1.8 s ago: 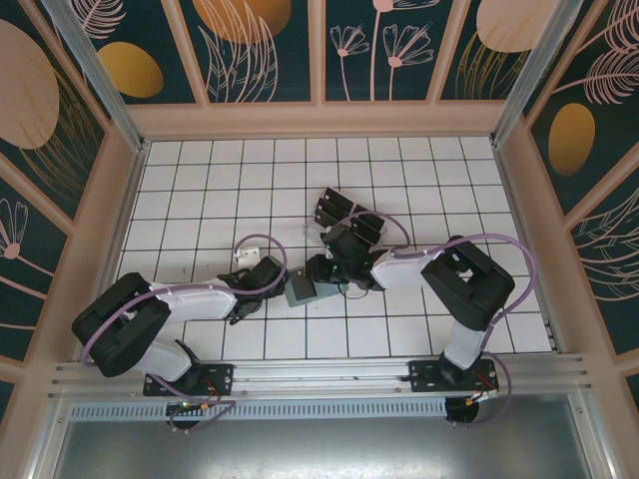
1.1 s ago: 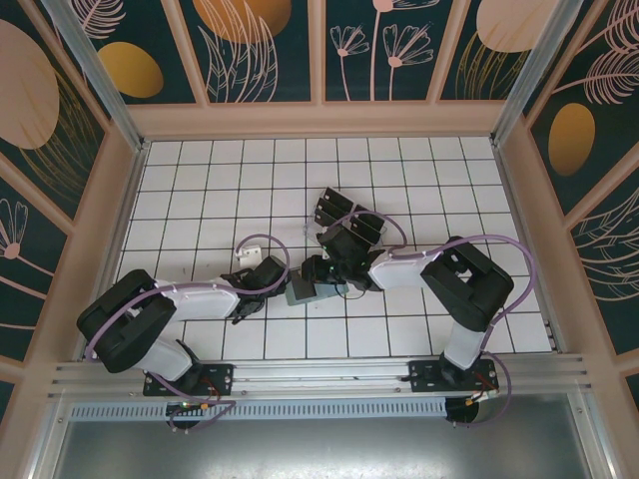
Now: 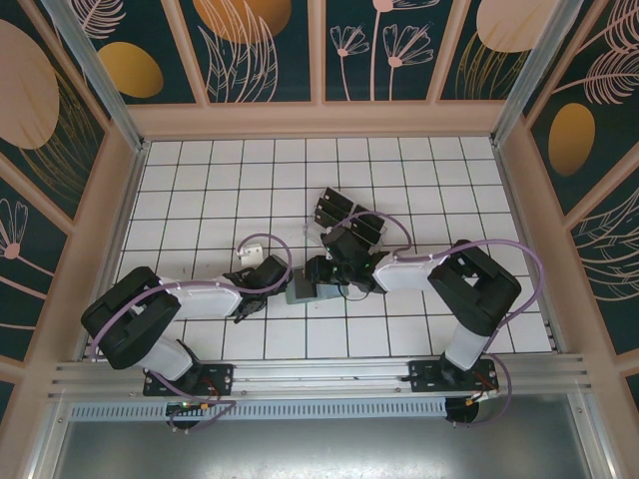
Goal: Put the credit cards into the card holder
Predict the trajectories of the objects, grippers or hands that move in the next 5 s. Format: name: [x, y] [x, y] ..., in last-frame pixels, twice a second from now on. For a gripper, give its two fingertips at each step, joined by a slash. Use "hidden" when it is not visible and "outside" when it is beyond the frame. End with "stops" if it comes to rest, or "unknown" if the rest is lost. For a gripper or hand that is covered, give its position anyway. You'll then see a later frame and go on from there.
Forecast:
green card holder with clear sleeves: [316, 282] [313, 282] [311, 282] [310, 282] [310, 282] [309, 283] [304, 285] stops
black credit card: [305, 283] [301, 283] [299, 283] [299, 283] [299, 283] [297, 284] [292, 284] stops
robot's left gripper: [239, 277]/[273, 272] [240, 276]/[273, 271] [240, 276]/[273, 270] [238, 274]/[272, 269] [242, 270]/[277, 265] [245, 269]/[280, 265] [251, 269]/[284, 265] [250, 272]/[283, 267] [248, 272]/[282, 268] [248, 273]/[281, 270] [260, 278]/[292, 279]
robot's right gripper: [308, 271]/[315, 272] [302, 273]/[309, 274] [298, 272]/[306, 272] [304, 265]/[314, 265] [319, 264]/[330, 264] [320, 272]/[332, 272] [311, 273]/[322, 274] [311, 274]/[322, 275] [307, 269]/[320, 268] [298, 273]/[310, 273] [298, 273]/[309, 274]

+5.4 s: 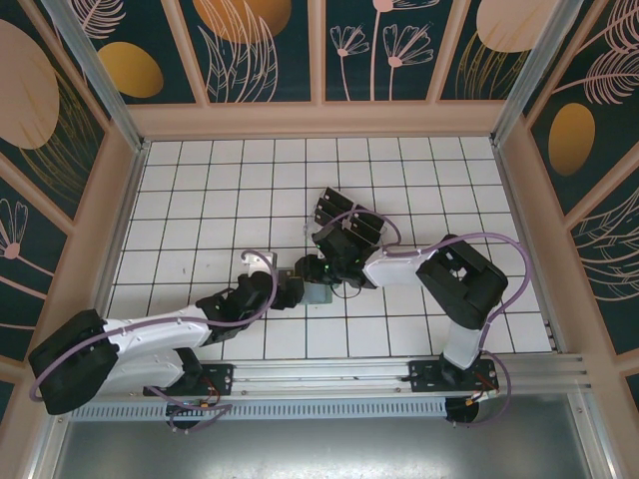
robot's left gripper: [265, 276]/[298, 279] [263, 277]/[295, 283] [267, 284]/[298, 292] [270, 283]/[301, 292] [266, 286]/[296, 293] [265, 286]/[296, 293] [266, 286]/[296, 292] [257, 276]/[291, 278] [241, 273]/[276, 269] [255, 263]/[288, 257] [247, 261]/[282, 256]
robot's right gripper: [298, 272]/[309, 273] [298, 272]/[309, 273] [297, 273]/[308, 274] [297, 273]/[308, 274] [298, 271]/[309, 273] [305, 270]/[317, 272] [306, 276]/[317, 279] [291, 267]/[302, 269] [273, 268]/[284, 269] [287, 245]/[298, 246] [340, 230]/[352, 228]

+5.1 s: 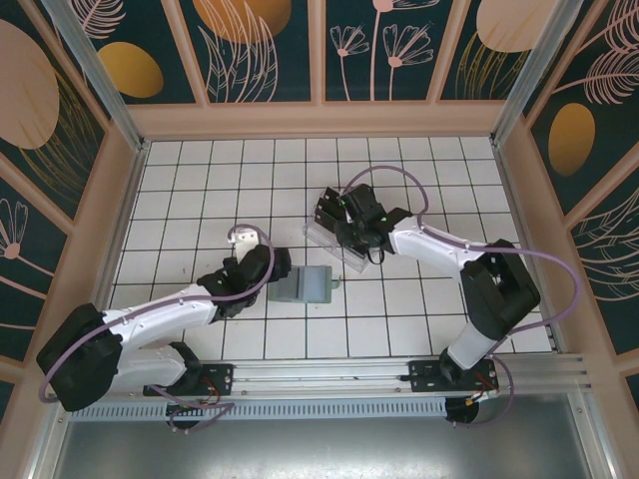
black credit card: hidden hidden hidden hidden hidden hidden hidden hidden [318, 239] [310, 278] [310, 271]
robot's left gripper: [245, 257]/[280, 251] [248, 252]/[282, 247] [248, 251]/[282, 246] [248, 251]/[283, 245] [251, 250]/[285, 245] [251, 250]/[285, 246] [252, 251]/[286, 246] [252, 250]/[286, 246] [247, 259]/[281, 255] [242, 275]/[276, 272] [242, 281]/[275, 277]
robot's right gripper: [343, 232]/[354, 229] [350, 233]/[361, 229] [352, 234]/[358, 232] [344, 242]/[352, 238] [346, 247]/[352, 244] [348, 244]/[350, 243] [348, 242]/[348, 242] [342, 234]/[342, 234] [323, 237]/[323, 237] [316, 276]/[316, 276] [316, 270]/[316, 270]

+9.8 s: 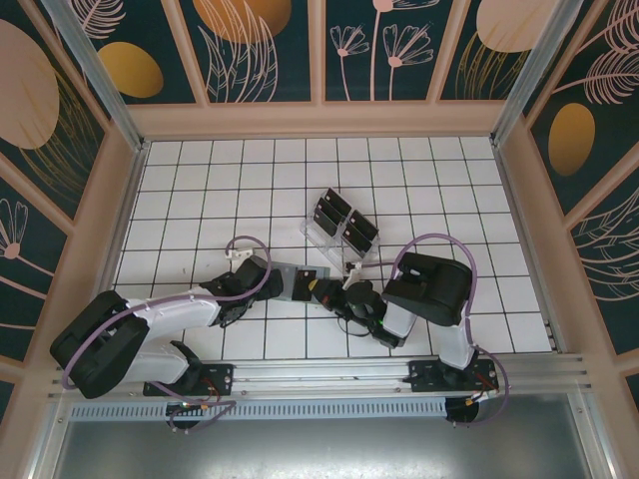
black credit card: [304, 285] [301, 284] [298, 283] [296, 281] [296, 280] [296, 278] [295, 279] [294, 280] [291, 280] stops
robot's right gripper: [313, 283]/[313, 283] [309, 281]/[309, 281] [305, 280]/[305, 280] [310, 277]/[310, 277] [308, 277]/[308, 277] [304, 276]/[304, 276] [301, 277]/[301, 277] [302, 279]/[302, 279] [300, 279]/[300, 279] [292, 274]/[296, 278] [290, 264]/[300, 267]

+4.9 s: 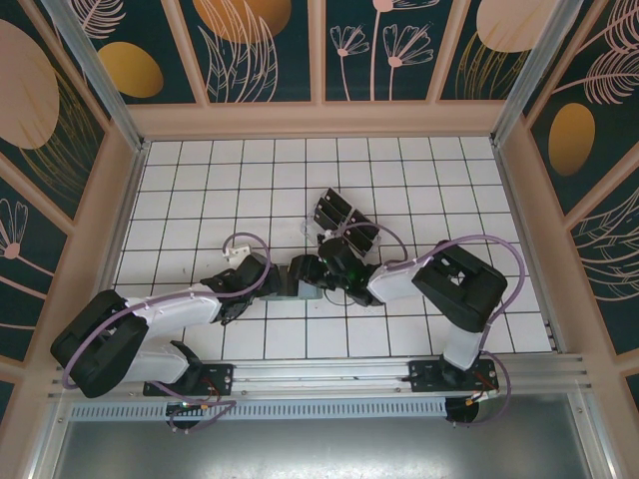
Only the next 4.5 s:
green card holder with clear sleeves: [292, 281] [292, 281] [292, 281] [290, 281] [289, 281] [297, 281] [308, 281] stops
robot's right gripper: [292, 266]/[301, 270] [295, 268]/[303, 270] [295, 273]/[301, 274] [291, 271]/[292, 271] [281, 272]/[291, 273] [295, 270]/[306, 271] [306, 271]/[316, 272] [302, 276]/[311, 277] [300, 279]/[308, 280] [295, 277]/[304, 278]

